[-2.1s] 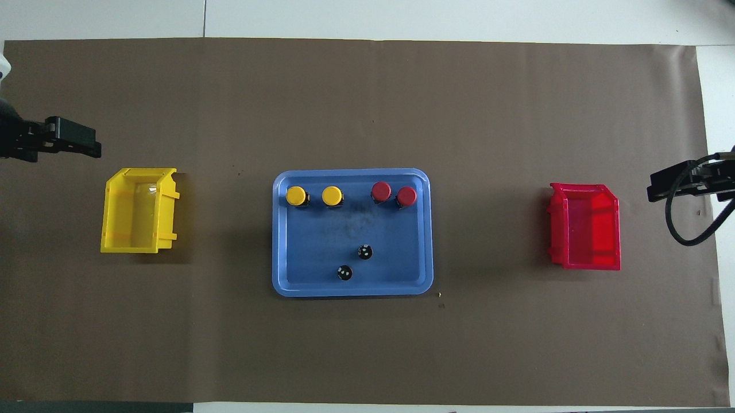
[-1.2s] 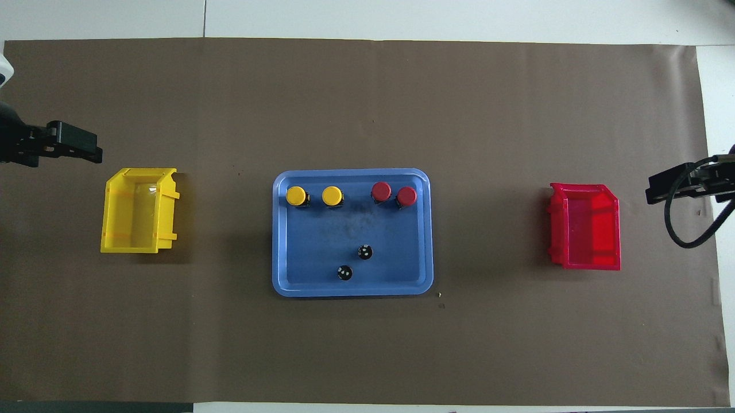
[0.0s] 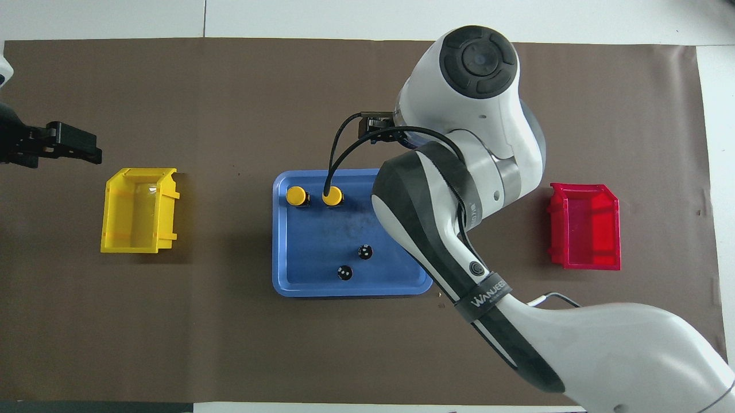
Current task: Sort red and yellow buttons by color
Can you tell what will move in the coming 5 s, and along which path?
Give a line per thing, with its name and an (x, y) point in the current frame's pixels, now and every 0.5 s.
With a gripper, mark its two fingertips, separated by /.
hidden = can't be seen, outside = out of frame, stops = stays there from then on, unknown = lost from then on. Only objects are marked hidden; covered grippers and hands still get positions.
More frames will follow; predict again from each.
red button: hidden (381, 192) hidden hidden hidden hidden (463, 154) hidden hidden hidden hidden
robot's left gripper: (97, 156)/(37, 161) (99, 160)/(39, 164) (101, 160)/(41, 164) (101, 160)/(41, 164) (101, 161)/(42, 165) (162, 164)/(113, 164) (275, 187)/(239, 184) (310, 201)/(278, 198) (322, 201)/(292, 199) (320, 200)/(289, 199) (301, 186)/(270, 185)
robot's right gripper: (423, 142)/(375, 139) (404, 168)/(363, 170) (394, 181)/(360, 183) (392, 189)/(361, 192) (388, 193)/(370, 196) (394, 177)/(377, 179) (519, 153)/(500, 155) (618, 201)/(600, 204) (611, 222)/(595, 224) (601, 234)/(585, 237) (597, 239)/(581, 241)

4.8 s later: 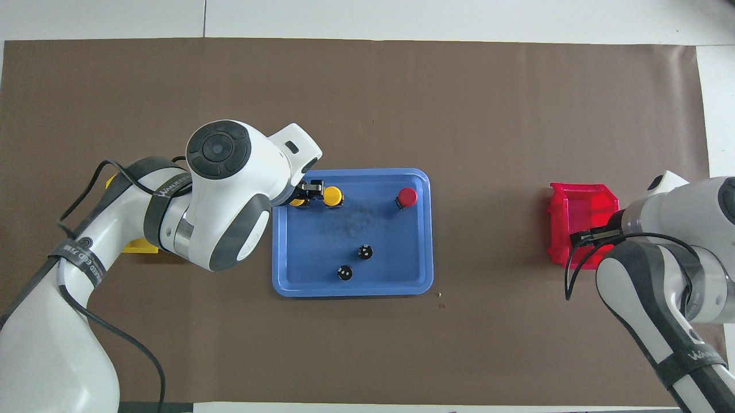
yellow button: (297, 196) (297, 196) (297, 196) (299, 197) (301, 198) (251, 191) (143, 185) (119, 198) (125, 208) (136, 216) (137, 216)
robot's left gripper: (313, 194)/(281, 193) (300, 185)/(268, 185) (304, 190)/(273, 189) (310, 197)/(280, 195) (306, 200)/(288, 199) (291, 196)/(270, 195) (128, 178)/(105, 176) (115, 193)/(93, 190) (122, 205)/(103, 203) (137, 217)/(119, 214) (141, 218)/(123, 216)
robot's right gripper: (598, 236)/(582, 239) (595, 242)/(579, 245) (590, 248)/(575, 250) (598, 246)/(570, 251) (604, 242)/(576, 246) (622, 230)/(594, 235) (542, 184)/(509, 187) (421, 182)/(392, 184) (420, 181)/(393, 185) (422, 189)/(394, 192) (418, 191)/(396, 194)

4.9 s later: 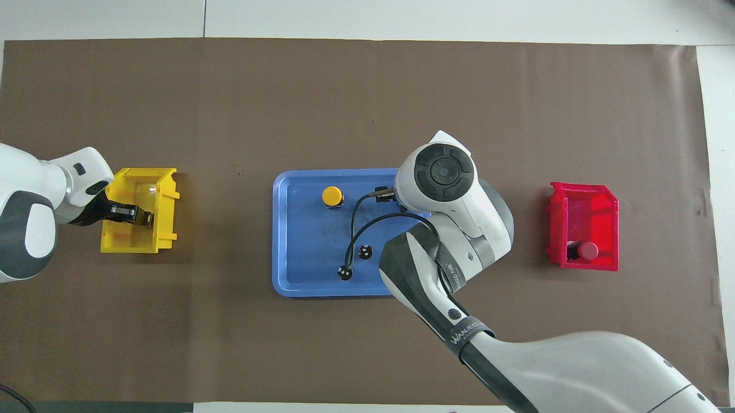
red button: hidden hidden (442, 184) (514, 170) (587, 173) (591, 192) (588, 204) (585, 208) stops
robot's left gripper: (140, 218)/(122, 216) (141, 218)/(121, 216) (135, 214)/(115, 213) (136, 214)/(114, 212) (131, 198)/(99, 197) (235, 189)/(203, 189) (312, 202)/(281, 205) (345, 208)/(310, 212) (354, 195)/(321, 199) (348, 190)/(320, 194) (345, 195)/(327, 197)
robot's right gripper: (419, 191)/(397, 194) (415, 192)/(397, 194) (436, 183)/(416, 185) (530, 154)/(508, 156) (604, 163)/(583, 165) (610, 182)/(591, 185) (603, 196)/(584, 198) (596, 200)/(578, 203) (598, 202)/(575, 206) (601, 203)/(576, 206) (619, 190)/(593, 195)

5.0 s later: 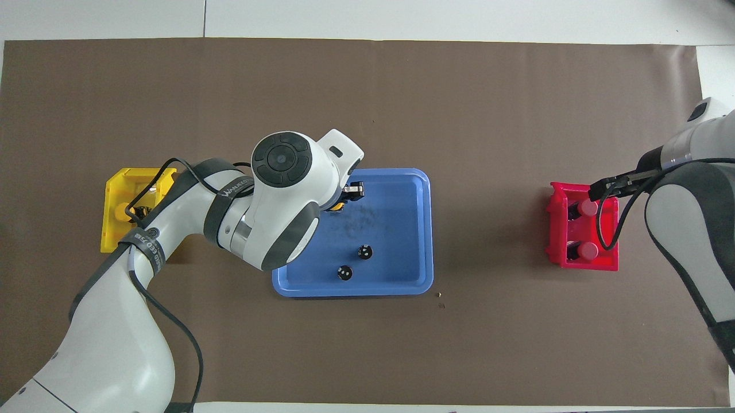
yellow button: (338, 201) (215, 189) (123, 180) (121, 182) (122, 184) (127, 194) (135, 191) (140, 191) stops
robot's left gripper: (344, 195)/(327, 197) (255, 184)/(232, 184) (130, 174)/(109, 172) (147, 180)/(128, 178) (131, 178)/(111, 176) (136, 190)/(118, 188) (145, 186)/(127, 185) (151, 189)/(133, 187) stops
robot's right gripper: (620, 189)/(593, 194) (666, 203)/(621, 213) (725, 195)/(660, 204) (734, 191)/(670, 195) (732, 189)/(669, 193) outside/(672, 193) (730, 189)/(667, 193) stops

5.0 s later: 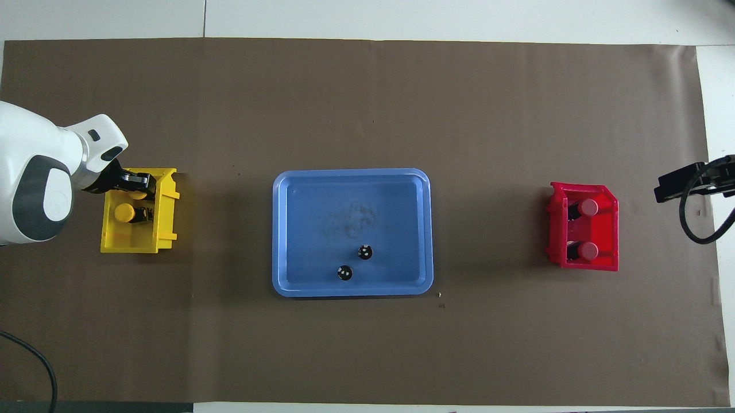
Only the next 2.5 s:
robot's left gripper: (153, 188)/(133, 187) (153, 188)/(132, 187) (152, 188)/(130, 186) (146, 184)/(122, 182) (133, 180)/(97, 177) (126, 172)/(72, 169)

